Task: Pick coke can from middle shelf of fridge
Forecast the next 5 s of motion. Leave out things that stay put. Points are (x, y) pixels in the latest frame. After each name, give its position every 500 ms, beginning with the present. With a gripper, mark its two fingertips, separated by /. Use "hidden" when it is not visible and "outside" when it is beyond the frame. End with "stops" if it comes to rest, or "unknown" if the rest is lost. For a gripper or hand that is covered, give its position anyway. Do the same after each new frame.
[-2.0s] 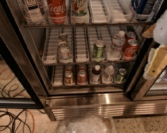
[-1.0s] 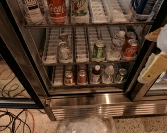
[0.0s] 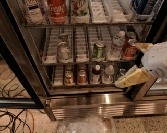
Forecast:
robot gripper: (116, 84)/(135, 44) (109, 83)/(133, 45) (105, 81)/(132, 45) (102, 78)/(132, 46) (99, 73)/(132, 47) (98, 69)/(136, 51) (105, 74)/(143, 61) (98, 71)/(135, 57) (98, 72)/(135, 58) (96, 72)/(133, 60) (93, 72)/(130, 63)

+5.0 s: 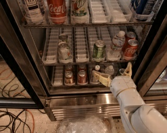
robot gripper: (93, 72)/(130, 63) (93, 71)/(130, 64) (93, 69)/(130, 64) (96, 67)/(134, 64) (100, 65)/(137, 64) (103, 63)/(140, 63) (106, 61)/(142, 61) (109, 60)/(145, 60) (112, 58)/(143, 59) (116, 57)/(139, 58) (120, 55)/(135, 56)

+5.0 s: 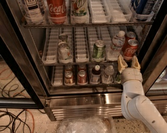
red coke can: (131, 49) (131, 49) (131, 49) (131, 49) (131, 49) (131, 48) (130, 48) (131, 48) (131, 48) (130, 47) (130, 45)
robot gripper: (120, 55)/(135, 56) (118, 55)/(137, 56) (119, 53)/(137, 55) (121, 51)/(138, 53) (121, 49)/(138, 51) (123, 46)/(139, 48) (123, 47)/(138, 47) (124, 47)/(138, 47) (124, 48)/(138, 48) (124, 46)/(138, 46) (123, 45)/(139, 44)

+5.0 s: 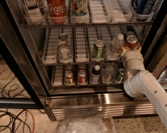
red coke can: (130, 45) (129, 44) (129, 42) (132, 39) (134, 38) (135, 38) (138, 38) (138, 43) (136, 47) (133, 52) (129, 57)
clear water bottle: (116, 47) (114, 47) (113, 49) (103, 105) hidden hidden hidden hidden hidden hidden hidden
robot gripper: (123, 45)/(139, 44) (122, 44)/(138, 42) (121, 41)/(138, 41) (124, 39)/(140, 38) (126, 37)/(142, 37) (127, 37)/(144, 38) (129, 37)/(146, 39) (129, 41)/(146, 43) (127, 47)/(145, 47) (124, 54)/(142, 51) (120, 60)/(138, 55)

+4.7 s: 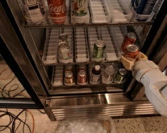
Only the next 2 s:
red coke can: (131, 54) (128, 59) (126, 60) (122, 60) (114, 62)
robot gripper: (122, 56)/(140, 53) (120, 62)/(137, 57) (118, 64)/(135, 57) (114, 65)/(131, 57) (106, 68)/(123, 58)

